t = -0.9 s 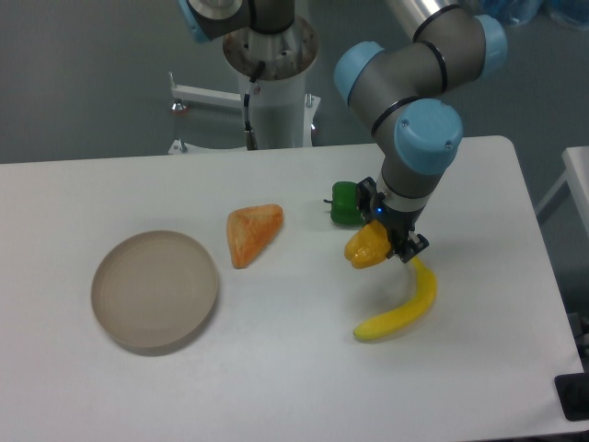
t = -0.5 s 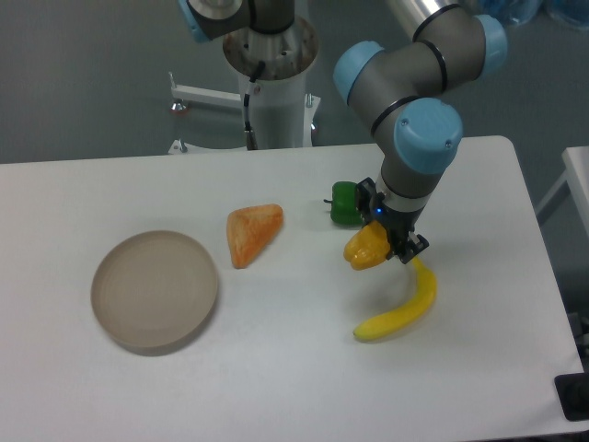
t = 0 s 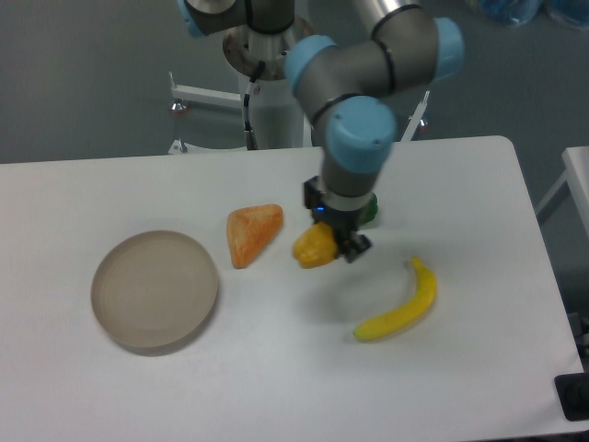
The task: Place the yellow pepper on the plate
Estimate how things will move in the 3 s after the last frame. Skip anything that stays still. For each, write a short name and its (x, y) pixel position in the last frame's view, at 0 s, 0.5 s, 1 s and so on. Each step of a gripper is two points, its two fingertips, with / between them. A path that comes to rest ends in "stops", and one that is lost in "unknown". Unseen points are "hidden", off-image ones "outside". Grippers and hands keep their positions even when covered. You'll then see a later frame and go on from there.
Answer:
yellow bell pepper: (317, 245) (234, 256) (162, 269) (154, 276) stops
gripper: (338, 246)/(329, 235) (236, 251)/(228, 239) (182, 273)/(173, 259) (171, 286)/(155, 259) (194, 291)/(168, 252) (301, 277)/(268, 241) (370, 269)/(341, 229)

